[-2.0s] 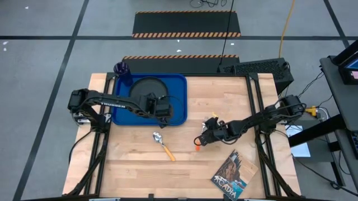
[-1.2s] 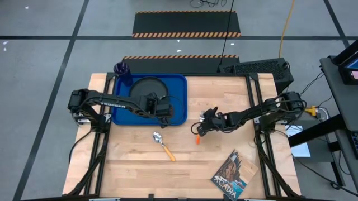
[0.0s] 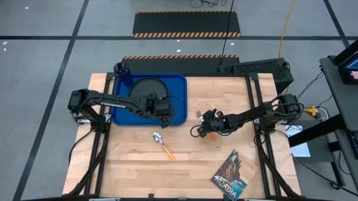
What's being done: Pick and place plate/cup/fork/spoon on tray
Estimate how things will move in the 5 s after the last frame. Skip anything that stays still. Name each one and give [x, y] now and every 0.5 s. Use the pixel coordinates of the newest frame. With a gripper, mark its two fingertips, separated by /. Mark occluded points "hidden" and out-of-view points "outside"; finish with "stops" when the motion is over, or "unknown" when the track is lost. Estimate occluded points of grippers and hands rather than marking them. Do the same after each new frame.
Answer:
fork with orange handle: [206, 126] [202, 122] [191, 113] [182, 99] [170, 98] [172, 97] [174, 98] stops
robot's left gripper: [164, 107]/[166, 111] [164, 107]/[166, 111] [159, 102]/[161, 106] [159, 110]/[161, 114] [158, 111]/[160, 116] [158, 110]/[160, 114] [158, 108]/[161, 112] [159, 108]/[161, 112] [161, 107]/[163, 111] stops
robot's right gripper: [203, 123]/[204, 122] [201, 122]/[201, 122] [187, 110]/[187, 110] [179, 96]/[179, 96] [168, 93]/[168, 93] [171, 91]/[171, 91] [173, 93]/[173, 93] [177, 92]/[177, 92] [176, 93]/[177, 93] [174, 93]/[175, 93] [174, 95]/[176, 94]

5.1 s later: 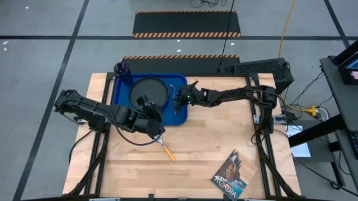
robot's right gripper: [174, 97]/[176, 95] [174, 93]/[179, 90] [175, 89]/[180, 86] [175, 88]/[180, 85] [173, 98]/[177, 94] [174, 101]/[177, 98] [175, 101]/[177, 99] [175, 99]/[175, 99] [176, 104]/[177, 104] [177, 110]/[177, 110] [177, 109]/[177, 109]

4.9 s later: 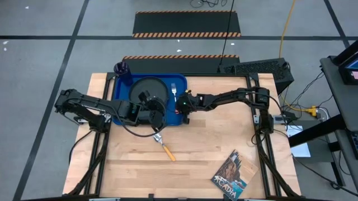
robot's left gripper: [163, 102]/[166, 107] [163, 102]/[166, 107] [163, 102]/[166, 106] [164, 102]/[167, 106] [165, 102]/[167, 106] [165, 102]/[168, 106] [167, 102]/[169, 106] [167, 106]/[170, 110] [172, 135]/[173, 140] [169, 152]/[168, 156] [168, 144]/[165, 151]
robot's right gripper: [177, 109]/[177, 109] [177, 109]/[177, 109] [175, 109]/[175, 109] [174, 108]/[174, 108] [174, 107]/[174, 107] [174, 109]/[174, 109] [174, 109]/[174, 109] [180, 110]/[180, 110] [205, 122]/[205, 122] [209, 125]/[209, 125] [210, 132]/[210, 132]

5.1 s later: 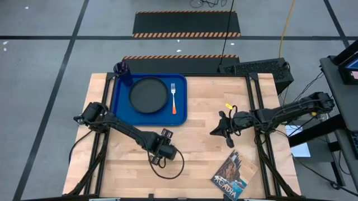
spoon with yellow-orange handle: [164, 146] [164, 146] [164, 146] [168, 142] [172, 138] [177, 135] [178, 134] [179, 133] [180, 128] [180, 120] [182, 111]
robot's left gripper: [168, 144]/[164, 150] [164, 142]/[161, 148] [164, 145]/[163, 147] [167, 144]/[167, 145] [174, 139]/[174, 140] [179, 137]/[178, 138] [180, 133]/[179, 135] [180, 133]/[179, 134] [180, 128]/[179, 130] [178, 121]/[178, 127] [173, 120]/[177, 126]
robot's right gripper: [210, 134]/[210, 134] [210, 132]/[210, 132] [210, 132]/[210, 132] [207, 126]/[207, 126] [200, 134]/[200, 129] [192, 140]/[192, 133] [189, 141]/[190, 136] [186, 144]/[187, 140] [186, 137]/[186, 136] [186, 128]/[186, 128] [189, 120]/[189, 120]

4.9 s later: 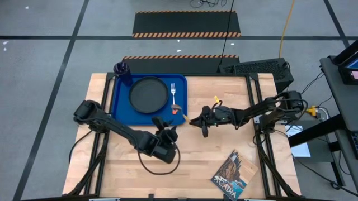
spoon with yellow-orange handle: [181, 113] [187, 101] [187, 92] [181, 91] [179, 92] [178, 93] [177, 94] [178, 94] [179, 94] [180, 94] [182, 96]
robot's left gripper: [174, 120]/[176, 126] [172, 118]/[176, 123] [162, 112]/[166, 116] [158, 114]/[162, 119] [152, 106]/[156, 112] [153, 111]/[156, 117] [153, 112]/[155, 118] [153, 113]/[155, 120] [151, 113]/[154, 119] [149, 116]/[151, 123] [148, 119]/[150, 126]
robot's right gripper: [189, 122]/[189, 122] [189, 109]/[189, 109] [190, 100]/[191, 100] [179, 101]/[180, 101] [179, 102]/[180, 102] [180, 105]/[180, 105] [182, 106]/[183, 107] [183, 104]/[184, 105] [185, 104]/[185, 104] [184, 103]/[187, 105] [184, 102]/[188, 104]

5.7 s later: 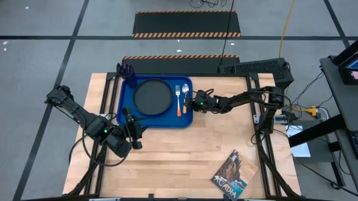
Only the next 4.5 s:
robot's left gripper: [148, 119]/[150, 126] [148, 118]/[150, 125] [158, 125]/[160, 132] [150, 127]/[153, 133] [147, 127]/[150, 133] [148, 127]/[151, 132] [148, 127]/[151, 132] [155, 128]/[157, 135] [154, 119]/[154, 122] [150, 119]/[150, 119]
robot's right gripper: [183, 103]/[187, 105] [182, 107]/[185, 105] [183, 115]/[185, 111] [178, 112]/[178, 112] [179, 112]/[179, 112] [177, 113]/[177, 113] [177, 110]/[177, 110] [186, 111]/[186, 111] [203, 117]/[203, 117] [211, 118]/[211, 118]

